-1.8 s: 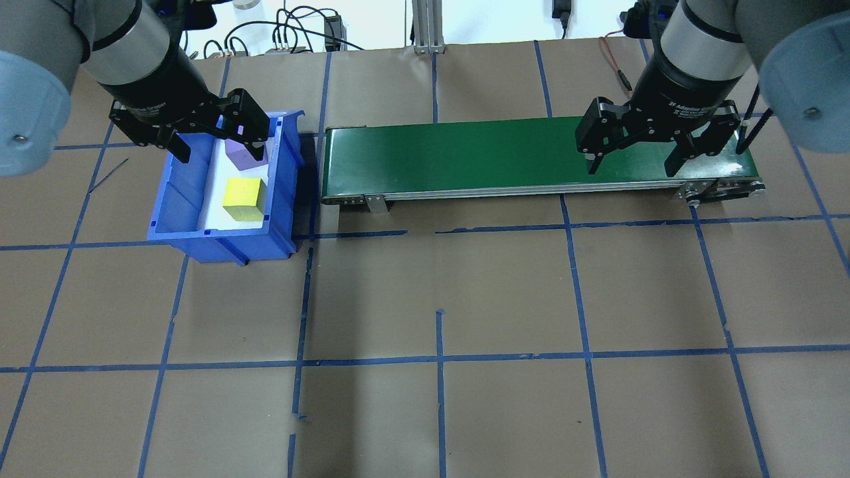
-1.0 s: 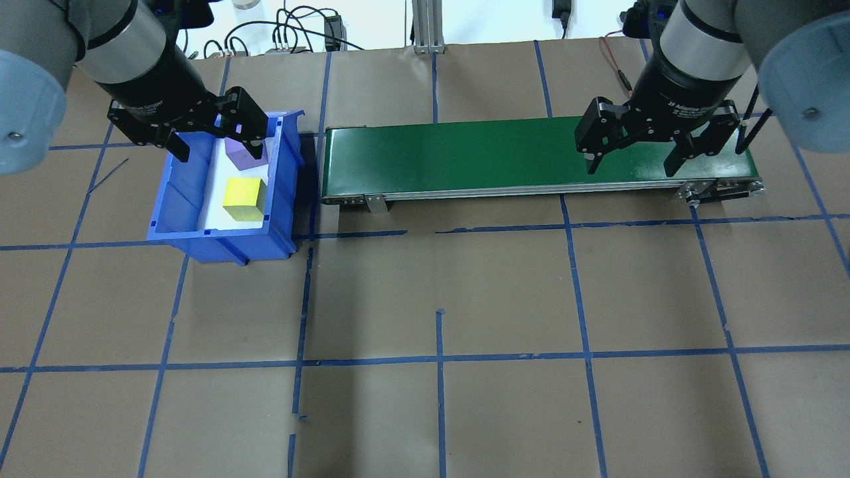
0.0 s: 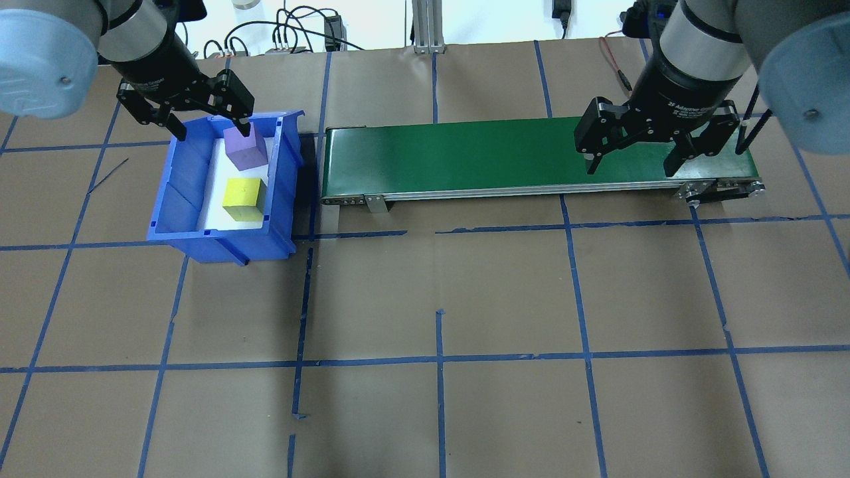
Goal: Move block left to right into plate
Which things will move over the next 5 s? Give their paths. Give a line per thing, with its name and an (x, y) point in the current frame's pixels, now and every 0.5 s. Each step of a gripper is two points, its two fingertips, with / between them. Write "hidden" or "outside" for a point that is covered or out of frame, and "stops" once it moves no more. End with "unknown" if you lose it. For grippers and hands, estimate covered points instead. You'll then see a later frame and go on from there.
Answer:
purple block: (246, 146) (246, 146) (246, 146) (246, 146) (246, 146) (240, 137) (236, 113) (302, 129) (355, 142) (365, 143) (381, 141)
left gripper: (181, 137)/(247, 133) (200, 121)/(241, 133) (218, 113)/(236, 139) (232, 122)/(239, 153) (239, 130)/(244, 160) (234, 124)/(238, 151) (228, 102)/(229, 129) (296, 117)/(294, 144) (348, 128)/(344, 156) (342, 123)/(338, 157) (276, 108)/(273, 139)

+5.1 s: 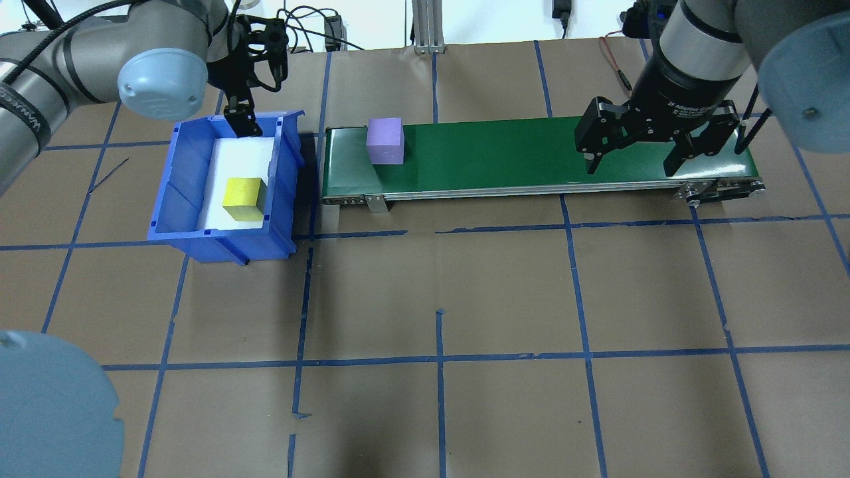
purple block: (385, 141) (403, 140) (420, 139) (437, 138) (453, 138) (470, 137) (487, 137) (504, 136) (522, 135) (538, 135) (568, 108)
yellow block: (244, 199) (244, 199) (244, 199) (244, 199) (239, 190) (237, 135) (291, 107) (345, 135) (363, 153) (378, 154) (397, 154)
left gripper: (251, 105)/(248, 135) (235, 151)/(226, 183) (240, 183)/(226, 216) (245, 191)/(235, 221) (243, 182)/(236, 210) (239, 126)/(230, 152) (292, 99)/(286, 125) (347, 125)/(343, 152) (356, 135)/(352, 167) (333, 119)/(329, 153) (275, 130)/(282, 165)
right gripper: (591, 171)/(668, 174) (591, 171)/(668, 174) (564, 155)/(633, 159) (538, 139)/(597, 145) (519, 124)/(573, 133) (512, 114)/(563, 127) (508, 116)/(559, 130) (507, 120)/(558, 136) (508, 126)/(556, 141) (517, 135)/(560, 142) (552, 112)/(592, 102)

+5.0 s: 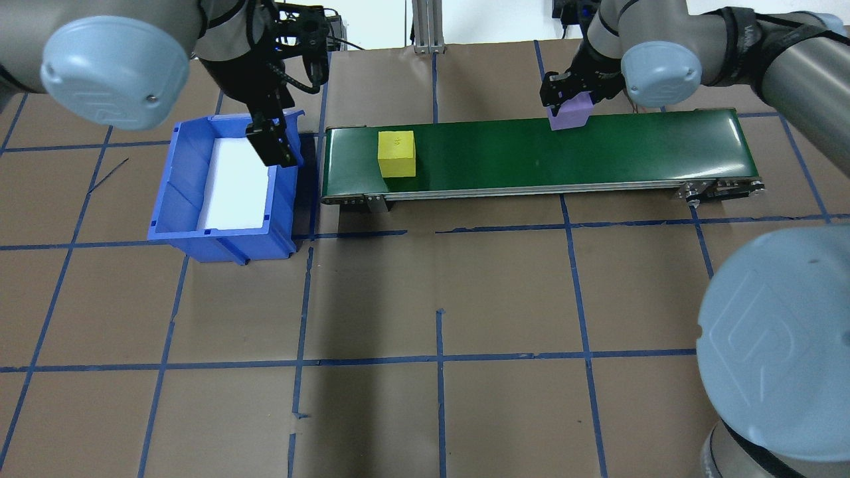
purple block: (568, 108) (705, 102) hidden hidden hidden hidden hidden hidden hidden hidden hidden
yellow block: (397, 154) (415, 153) (433, 152) (451, 151) (468, 151) (487, 150) (505, 149) (524, 149) (542, 147) (560, 147) (579, 146)
left gripper: (275, 130)/(282, 165) (227, 143)/(262, 175) (201, 145)/(268, 151) (193, 147)/(269, 145) stops
right gripper: (552, 112)/(592, 102) (687, 110)/(723, 93) outside outside outside outside (777, 190)/(833, 183) (646, 143)/(699, 144) (566, 131)/(616, 138) (554, 136)/(600, 144) (559, 142)/(603, 144)

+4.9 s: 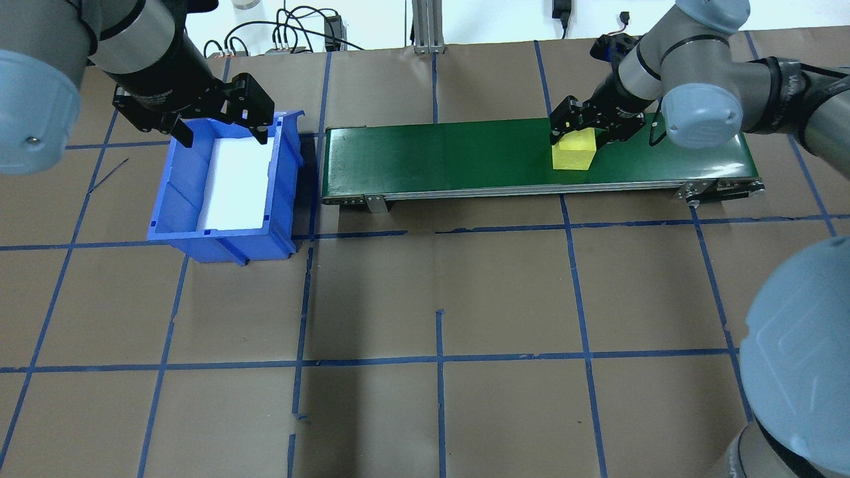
yellow block: (574, 147) (605, 146) (702, 151) hidden hidden hidden hidden hidden hidden hidden hidden
right gripper: (554, 142)/(598, 146) (584, 143)/(630, 139) (678, 151)/(725, 138) outside outside outside outside outside outside outside (704, 193)/(778, 188)

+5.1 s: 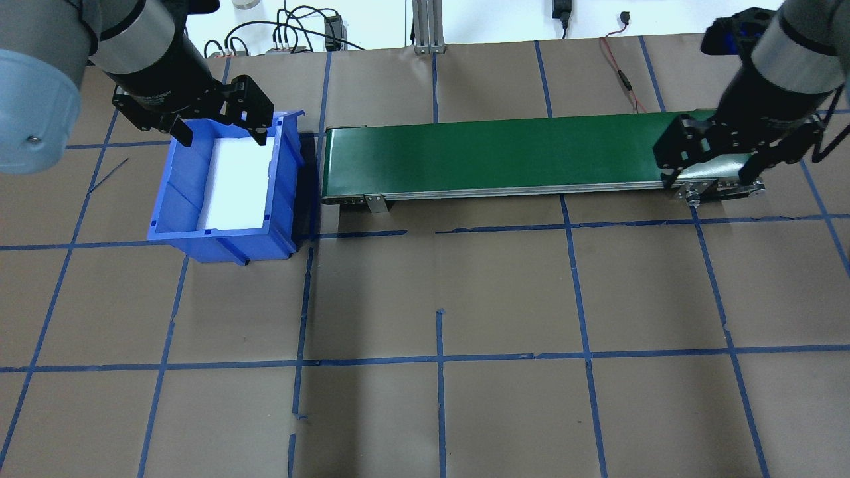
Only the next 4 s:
right gripper: (667, 186)/(744, 183) (583, 189)/(661, 187) (561, 189)/(637, 187) stops

